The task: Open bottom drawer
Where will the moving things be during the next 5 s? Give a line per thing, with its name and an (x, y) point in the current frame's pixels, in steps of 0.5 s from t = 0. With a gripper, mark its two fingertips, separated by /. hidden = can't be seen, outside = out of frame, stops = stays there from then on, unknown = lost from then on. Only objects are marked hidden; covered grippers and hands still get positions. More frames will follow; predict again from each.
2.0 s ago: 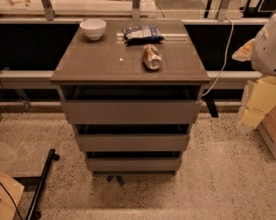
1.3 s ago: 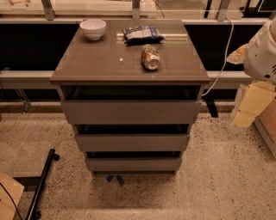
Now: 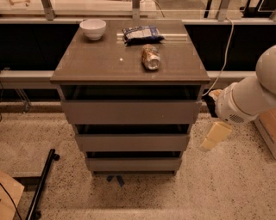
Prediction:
robot gripper with yellow fingers: (203, 149)/(209, 94) (197, 148)/(205, 94) (185, 150)/(197, 101) (178, 150)/(191, 103) (175, 152)/(188, 106) (174, 159)/(187, 115) (172, 166)/(185, 125) (169, 170)/(183, 130) (167, 173)/(181, 136) (164, 176)/(179, 141) (163, 179)/(177, 146)

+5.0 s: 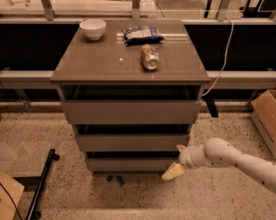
robot gripper with yellow fingers: (163, 179)/(177, 146) (161, 179)/(175, 147) (159, 178)/(174, 148) (159, 179)/(174, 151) (159, 179)/(175, 154) (157, 176)/(174, 154) (155, 179)/(172, 156) (155, 178)/(171, 157) (152, 174)/(168, 155) (152, 173)/(167, 155) (151, 171)/(165, 154)

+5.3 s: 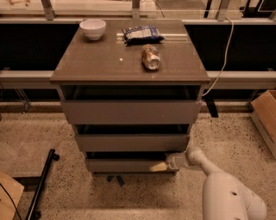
gray drawer: (133, 162) (133, 165) (133, 167) (133, 168) (133, 169) (133, 169) (133, 168) (133, 168) (133, 170) (133, 173) (133, 173)
robot gripper with yellow fingers: (151, 169)/(165, 154) (153, 168)/(159, 161) (153, 170)/(156, 165) (154, 172)/(156, 167) (154, 174)/(156, 169) (153, 175)/(155, 169) (152, 177)/(159, 166) (153, 178)/(162, 165) (157, 176)/(161, 168) (156, 177)/(159, 173) (158, 177)/(161, 173)

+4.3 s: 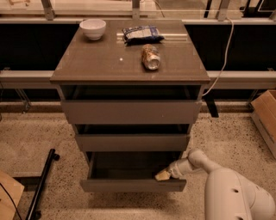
gray drawer: (133, 173) (133, 173) (133, 174) (133, 175) (133, 176) (133, 178) (133, 180) stops
robot gripper with yellow fingers: (156, 177)/(158, 174) (158, 177)/(160, 173) (158, 178)/(161, 175) (158, 181)/(161, 178) (158, 184)/(161, 180) (158, 188)/(162, 184) (157, 193)/(162, 187) (158, 193)/(162, 187) (161, 192)/(163, 188) (170, 194)/(172, 190) (174, 201)/(176, 195)

